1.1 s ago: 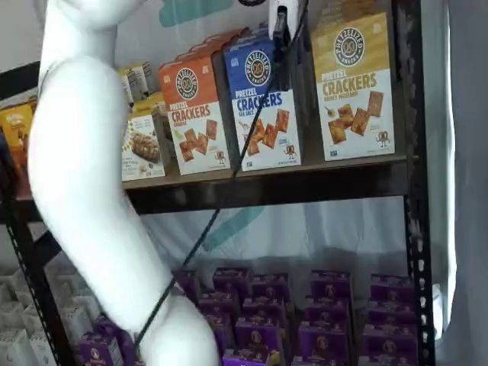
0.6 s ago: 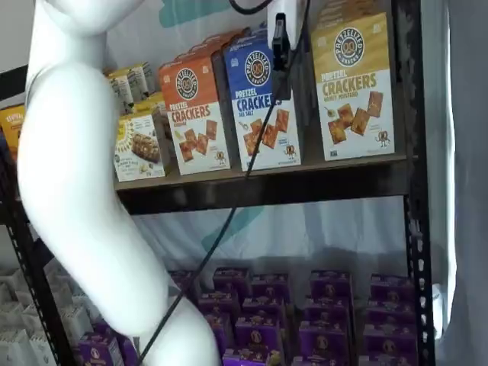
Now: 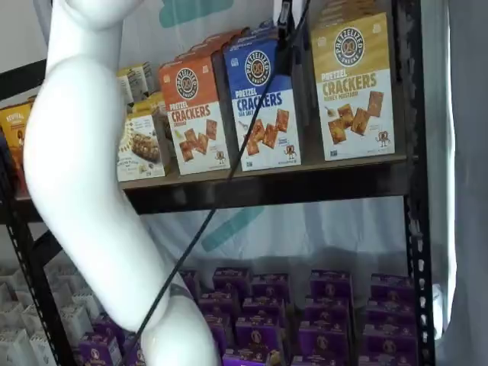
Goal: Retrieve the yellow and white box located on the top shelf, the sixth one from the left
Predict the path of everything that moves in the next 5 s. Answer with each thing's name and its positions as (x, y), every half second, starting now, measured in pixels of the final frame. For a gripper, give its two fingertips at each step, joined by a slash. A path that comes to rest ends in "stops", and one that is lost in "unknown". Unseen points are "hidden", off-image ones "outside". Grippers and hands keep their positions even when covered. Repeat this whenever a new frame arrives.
gripper: (283, 70)/(293, 42) (288, 50)/(298, 17) (298, 46)/(307, 15) (306, 45)/(314, 14) (315, 48)/(322, 17) (323, 50)/(328, 22) (326, 53)/(329, 27) (328, 54)/(330, 31) (330, 51)/(332, 29) stops

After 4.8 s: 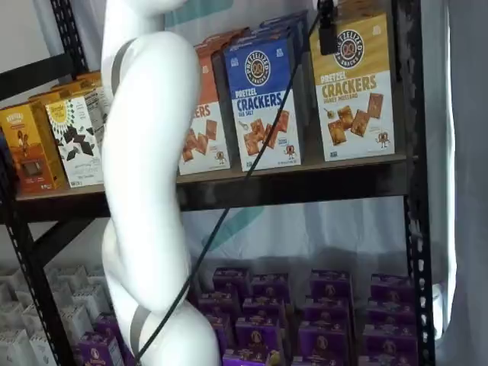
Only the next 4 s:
yellow and white pretzel cracker box: (354, 87) (354, 88) (353, 88) (353, 88) (351, 87) (346, 86) (340, 89) (327, 108) (308, 127)
gripper: (329, 50)/(331, 31) (329, 49)/(331, 33) (329, 49)/(330, 33) (329, 49)/(330, 33) (327, 46)/(328, 30) (323, 45)/(325, 28) (314, 49)/(316, 32) (299, 68)/(302, 51) (276, 89)/(282, 71)

